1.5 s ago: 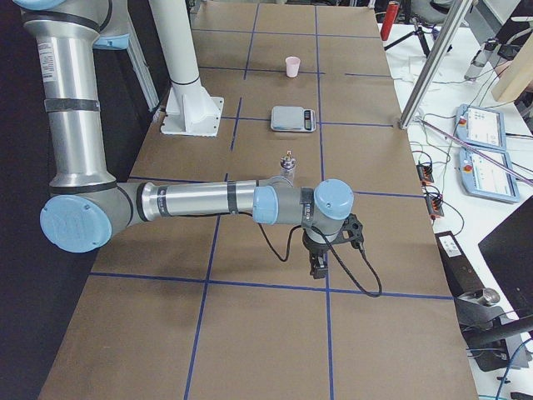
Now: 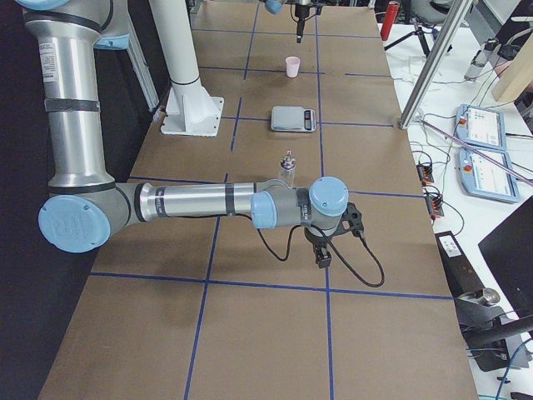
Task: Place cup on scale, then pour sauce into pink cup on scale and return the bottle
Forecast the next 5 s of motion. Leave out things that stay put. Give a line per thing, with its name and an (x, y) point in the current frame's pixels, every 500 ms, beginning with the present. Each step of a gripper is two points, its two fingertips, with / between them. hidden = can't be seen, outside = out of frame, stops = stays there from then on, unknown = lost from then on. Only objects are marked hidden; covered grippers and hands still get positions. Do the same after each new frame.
pink cup: (292, 67) (292, 67) (292, 66) (292, 66) (293, 67) (299, 79) (295, 103) stops
robot's left gripper: (298, 45)/(296, 50) (296, 56)/(294, 61) (293, 59)/(291, 64) (291, 63)/(290, 67) (295, 61)/(295, 61) (298, 75)/(298, 75) (293, 99)/(293, 99) (292, 102)/(292, 103) (291, 103)/(291, 104) (289, 95)/(289, 101) (291, 81)/(291, 86)
robot's right gripper: (310, 233)/(319, 260) (309, 233)/(318, 260) (309, 232)/(319, 259) (309, 232)/(318, 260) (309, 231)/(318, 258) (309, 223)/(320, 248) (309, 218)/(321, 242) (309, 217)/(321, 241) (308, 216)/(320, 241) (300, 216)/(312, 239) (284, 202)/(294, 224)

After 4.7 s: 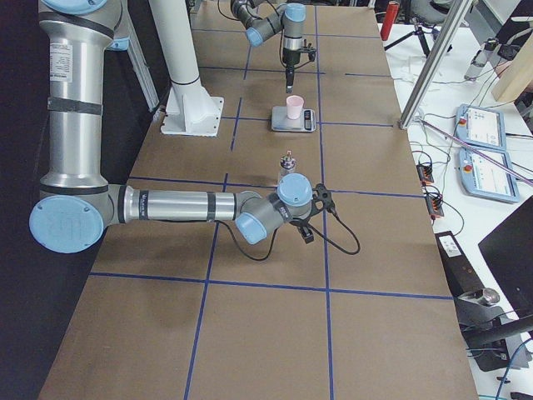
robot's left gripper: (287, 90)/(288, 95) (294, 79)/(294, 83) (297, 77)/(298, 81) stops
robot's right gripper: (294, 213)/(306, 236) (280, 199)/(289, 220) (269, 190)/(277, 211) (265, 180)/(272, 199) (271, 176)/(277, 194) (273, 174)/(278, 191) (274, 168)/(278, 185) (276, 167)/(280, 184) (278, 170)/(280, 188) (280, 168)/(282, 186) (283, 169)/(284, 186)

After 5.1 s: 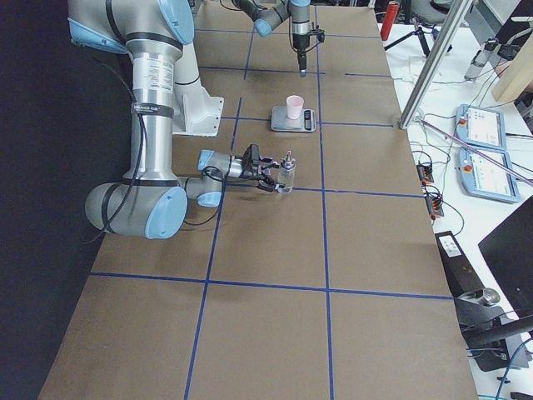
clear glass sauce bottle: (286, 174) (286, 174) (286, 174) (286, 174) (288, 168) (290, 159) (297, 136) (304, 116) stops
robot's left gripper: (301, 75)/(302, 79) (301, 75)/(302, 79) (300, 75)/(302, 79) (300, 75)/(302, 79) (300, 74)/(302, 79) (300, 73)/(301, 77) (299, 70)/(300, 74) (301, 62)/(301, 67) (301, 58)/(300, 62) stops
robot's right gripper: (283, 169)/(285, 186) (287, 168)/(288, 185) (290, 170)/(291, 187) (290, 171)/(292, 187) (293, 169)/(295, 181) (297, 157)/(299, 167) (304, 134)/(306, 140) (308, 124)/(311, 125) (308, 123)/(311, 117) (305, 124)/(308, 114) (306, 121)/(310, 109)

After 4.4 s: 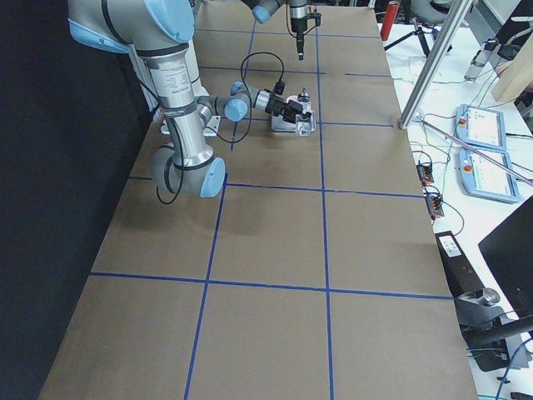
clear glass sauce bottle: (303, 115) (302, 116) (303, 112) (304, 108) (304, 106) (303, 104) (303, 103) (301, 106) (296, 110) (294, 121) (291, 134)
robot's right gripper: (305, 124)/(309, 115) (306, 122)/(309, 111) (307, 118)/(311, 104) (308, 117)/(311, 102) (309, 114)/(312, 99) (309, 113)/(312, 98) (308, 110)/(311, 95) (306, 116)/(309, 103) (302, 119)/(305, 114) (298, 120)/(300, 125) (298, 134)/(297, 145)

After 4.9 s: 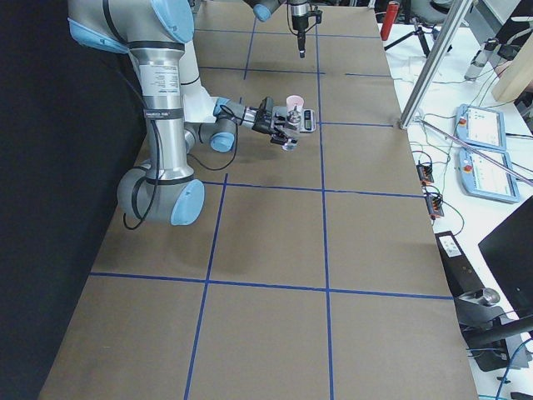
clear glass sauce bottle: (291, 131) (289, 151) (288, 165) (289, 169) stops
robot's left gripper: (302, 55)/(302, 60) (302, 53)/(302, 59) (303, 51)/(302, 58) (303, 50)/(302, 57) (303, 50)/(302, 57) (303, 50)/(302, 56) (302, 50)/(302, 56) (303, 50)/(302, 56) (306, 44)/(304, 52) (314, 25)/(309, 33) (316, 9)/(312, 16)
robot's right gripper: (298, 130)/(297, 141) (296, 156)/(294, 169) (296, 166)/(294, 179) (297, 170)/(295, 182) (296, 167)/(293, 184) (292, 162)/(290, 180) (282, 169)/(280, 186) (273, 182)/(272, 199) (268, 193)/(269, 211) (278, 204)/(280, 221) (294, 216)/(298, 236)

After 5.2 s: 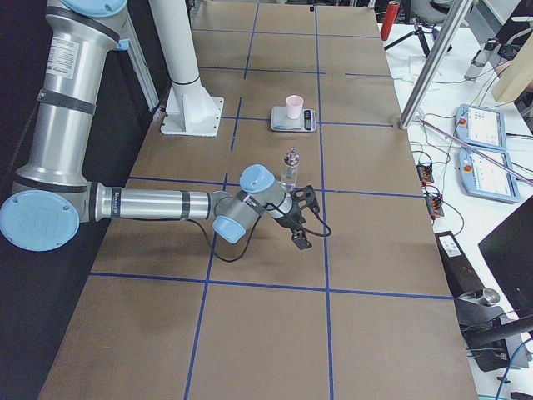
robot's left gripper: (315, 7)/(311, 14) outside/(307, 4) outside outside outside outside outside outside outside stops
robot's right gripper: (304, 223)/(309, 246) (320, 237)/(329, 264) (308, 250)/(317, 278) (294, 256)/(297, 285) (290, 255)/(293, 283) (285, 251)/(291, 279) (280, 242)/(285, 269) (285, 239)/(291, 266) (291, 241)/(299, 268) (293, 236)/(302, 263) (294, 240)/(303, 267)

